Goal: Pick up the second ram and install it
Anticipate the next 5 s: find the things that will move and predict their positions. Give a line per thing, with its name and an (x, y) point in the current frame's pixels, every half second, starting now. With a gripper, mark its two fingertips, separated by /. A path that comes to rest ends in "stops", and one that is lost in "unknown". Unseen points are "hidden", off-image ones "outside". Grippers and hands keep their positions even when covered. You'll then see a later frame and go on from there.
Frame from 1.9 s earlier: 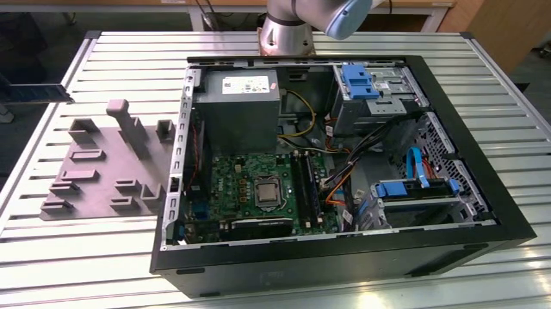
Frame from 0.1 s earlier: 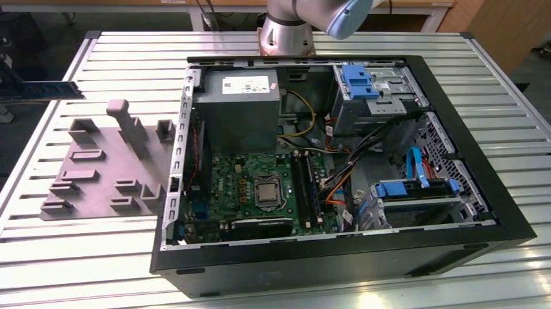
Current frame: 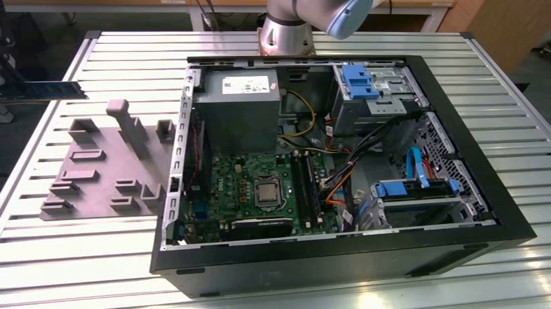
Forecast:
blue RAM stick: (17, 91) (25, 91) (33, 91) (42, 90) (52, 90) (63, 90) (73, 90) (84, 89) (96, 89) (109, 89) (121, 88)
gripper: (25, 99)/(23, 102) (31, 99)/(30, 102) (40, 99)/(39, 102) (49, 99)/(48, 101) (57, 99)/(56, 101) (66, 99)/(65, 101) (77, 98)/(76, 101) (88, 98)/(87, 101) (99, 98)/(98, 100) (110, 98)/(110, 100) (121, 98)/(120, 100)

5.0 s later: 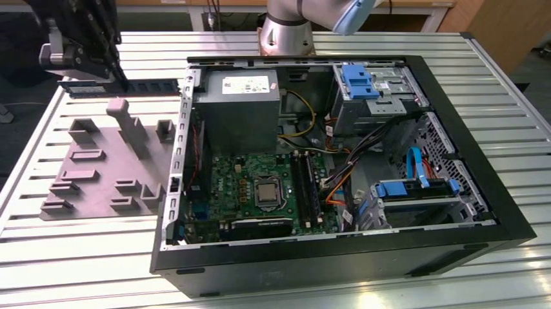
blue RAM stick: (121, 88) (132, 88) (143, 88) (154, 87) (165, 87) (176, 87) (187, 87) (198, 87) (210, 86) (222, 86) (232, 85)
gripper: (121, 98)/(120, 100) (132, 97)/(131, 100) (143, 97)/(142, 99) (154, 97)/(153, 99) (164, 97)/(163, 99) (174, 96)/(174, 99) (185, 96)/(185, 98) (197, 96)/(196, 98) (208, 96)/(207, 98) (219, 95)/(219, 98) (230, 95)/(230, 97)

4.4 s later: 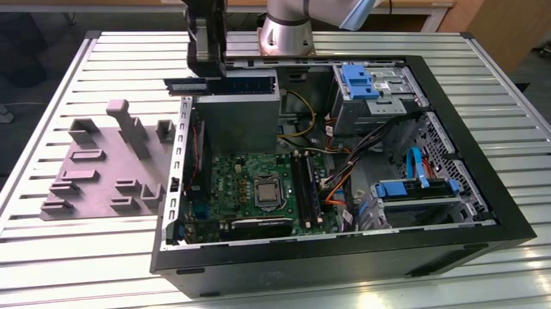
blue RAM stick: (220, 86) (230, 86) (240, 85) (251, 85) (263, 85) (273, 85) (282, 85) (293, 85) (299, 85) stops
gripper: (217, 95)/(217, 98) (228, 95)/(228, 97) (238, 95)/(238, 97) (249, 95)/(249, 97) (259, 95)/(259, 97) (269, 94)/(269, 97) (278, 94)/(279, 96) (288, 94)/(289, 96) (295, 94)/(295, 96) stops

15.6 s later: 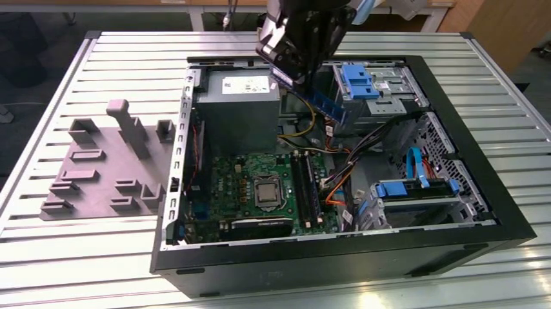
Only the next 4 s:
blue RAM stick: (307, 94) (307, 97) (307, 100) (307, 100) (308, 100) (308, 101) (308, 102) stops

